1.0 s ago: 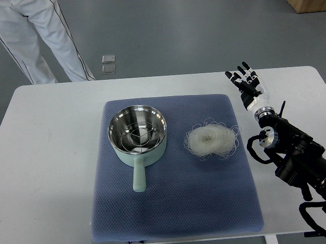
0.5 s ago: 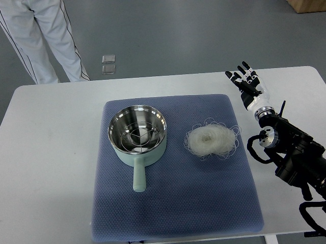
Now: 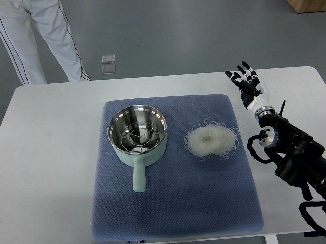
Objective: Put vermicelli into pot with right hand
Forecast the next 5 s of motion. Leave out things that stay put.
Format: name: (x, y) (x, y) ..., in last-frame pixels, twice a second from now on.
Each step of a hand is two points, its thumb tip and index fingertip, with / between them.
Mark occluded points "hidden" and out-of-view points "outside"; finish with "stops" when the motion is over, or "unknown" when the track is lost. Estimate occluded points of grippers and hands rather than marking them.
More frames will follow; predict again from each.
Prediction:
white vermicelli bundle: (211, 140) (211, 140) (211, 140) (211, 140) (211, 140) (211, 140) (211, 140) (211, 140) (208, 131) (183, 105) (142, 104)
white and black robot hand: (226, 72)/(238, 66) (226, 71)/(238, 65) (230, 62)/(240, 57) (218, 87)/(216, 69) (224, 128)/(196, 101) (223, 141)/(192, 116) (220, 148)/(191, 127) (218, 151)/(191, 135) (214, 137)/(194, 124) (190, 110)/(169, 97) (151, 108)/(126, 93)

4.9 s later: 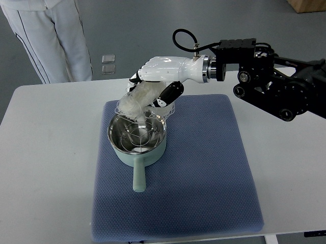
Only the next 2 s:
white vermicelli bundle: (144, 100) (137, 120) (134, 132) stops
white and black robot hand: (152, 105)/(128, 90) (145, 120)/(118, 104) (140, 118)/(112, 95) (156, 81)/(141, 56) (178, 50)/(188, 38)

